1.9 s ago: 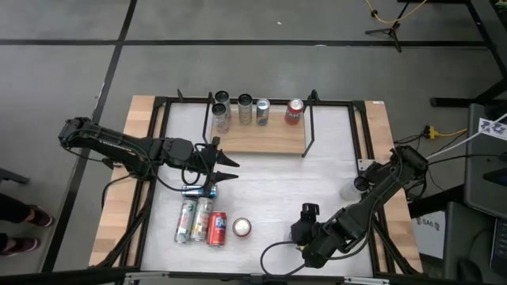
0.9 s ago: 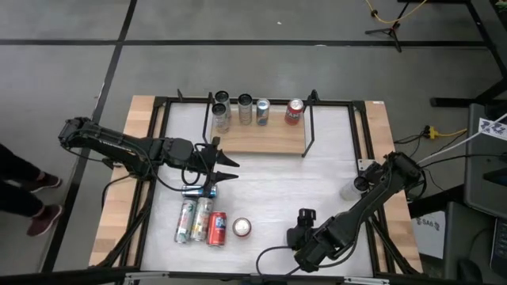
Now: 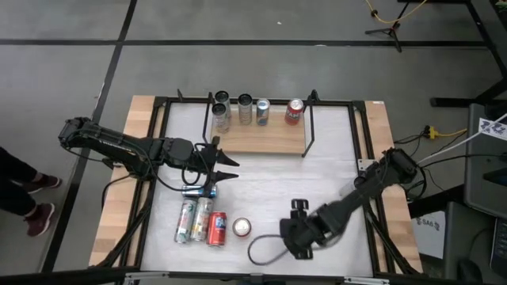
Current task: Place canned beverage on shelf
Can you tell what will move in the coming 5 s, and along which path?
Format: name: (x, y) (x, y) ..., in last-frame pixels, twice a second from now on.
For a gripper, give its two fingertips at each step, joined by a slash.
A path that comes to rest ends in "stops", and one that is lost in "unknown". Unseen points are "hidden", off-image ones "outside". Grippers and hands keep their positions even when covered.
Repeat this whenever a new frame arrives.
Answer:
slim blue and silver can: hidden hidden (263, 148) (266, 127) (263, 130) stops
robot's left gripper: (240, 166)/(239, 175) (234, 160)/(233, 170) (217, 150)/(216, 159) stops
robot's right gripper: (290, 237)/(290, 223) (276, 202)/(273, 190) (266, 149)/(264, 136) (268, 128)/(267, 117) (265, 131)/(263, 120) stops

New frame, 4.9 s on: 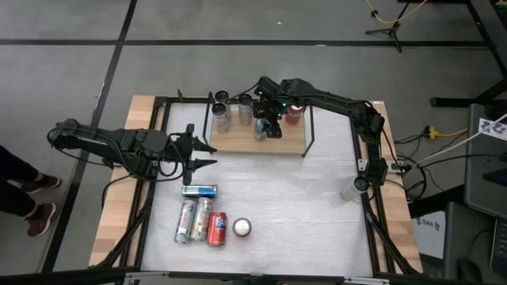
robot's right gripper: (262, 130)/(261, 120) (262, 131)/(261, 118) (266, 132)/(264, 115) (274, 127)/(275, 110) (267, 145)/(266, 127) (259, 161)/(258, 142) (261, 156)/(260, 138) (262, 147)/(263, 129) (262, 147)/(262, 130) (266, 159)/(265, 143) (265, 169)/(262, 153)

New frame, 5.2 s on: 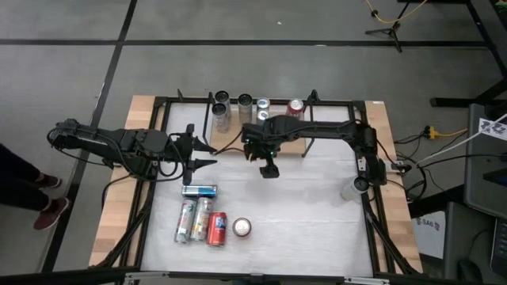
robot's left gripper: (218, 151)/(217, 161) (219, 147)/(219, 156) (218, 137)/(218, 147) (212, 141)/(212, 151) (213, 146)/(213, 156) stops
robot's right gripper: (262, 175)/(258, 158) (264, 185)/(257, 167) (257, 184)/(250, 166) (245, 194)/(236, 176) (249, 226)/(237, 207) (254, 245)/(241, 225) (252, 248)/(238, 229) (257, 247)/(239, 234) (255, 237)/(235, 228) stops

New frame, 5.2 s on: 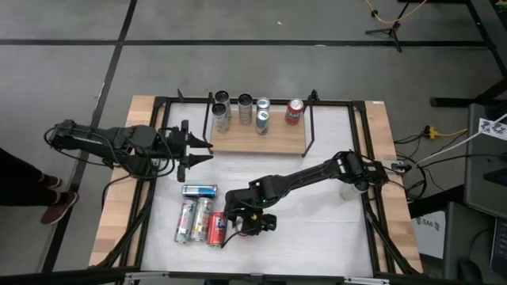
robot's right gripper: (253, 234)/(234, 228) (250, 231)/(233, 221) (249, 229)/(234, 221) (242, 224)/(232, 209) (236, 209)/(231, 192) (235, 207)/(231, 191) (236, 208)/(231, 192) (236, 209)/(231, 192) (235, 206)/(231, 189) stops

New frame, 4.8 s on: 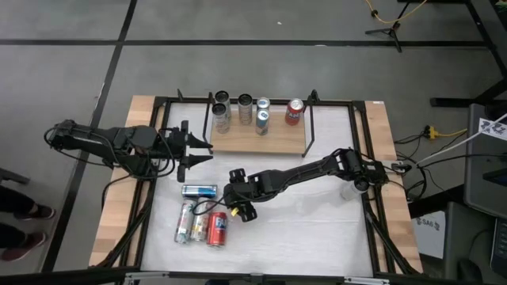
red can with silver top: hidden hidden hidden hidden (232, 199) (232, 201) (233, 201) (233, 201) (234, 201) (239, 195) (244, 189)
robot's right gripper: (236, 208)/(231, 190) (237, 207)/(230, 188) (234, 205)/(223, 187) (236, 209)/(221, 194) (238, 207)/(223, 192) (238, 209)/(222, 195) (239, 212)/(222, 200) (239, 211)/(224, 199) (237, 209)/(226, 197) (243, 201)/(234, 189) (245, 196)/(238, 182)

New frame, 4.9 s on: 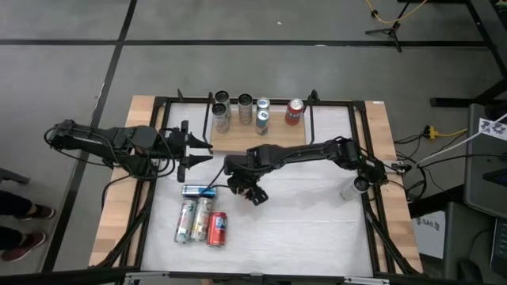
red can with silver top: (242, 191) (253, 183) (269, 166) (276, 152) (279, 139) (284, 136) (288, 133) (288, 132) (287, 131) (296, 129) (288, 129)
robot's left gripper: (213, 147)/(213, 157) (213, 147)/(213, 156) (213, 147)/(213, 156) (213, 147)/(213, 156) (216, 148)/(216, 158) (221, 152)/(221, 162) (226, 154)/(226, 163) (241, 147)/(242, 157) (262, 138)/(264, 146) stops
robot's right gripper: (245, 197)/(237, 184) (250, 191)/(242, 176) (267, 172)/(260, 157) (274, 157)/(269, 143) (275, 142)/(273, 128) (279, 140)/(278, 127) (283, 137)/(282, 125) (277, 130)/(277, 117) (279, 134)/(278, 120) (298, 136)/(300, 120) (282, 133)/(283, 118)

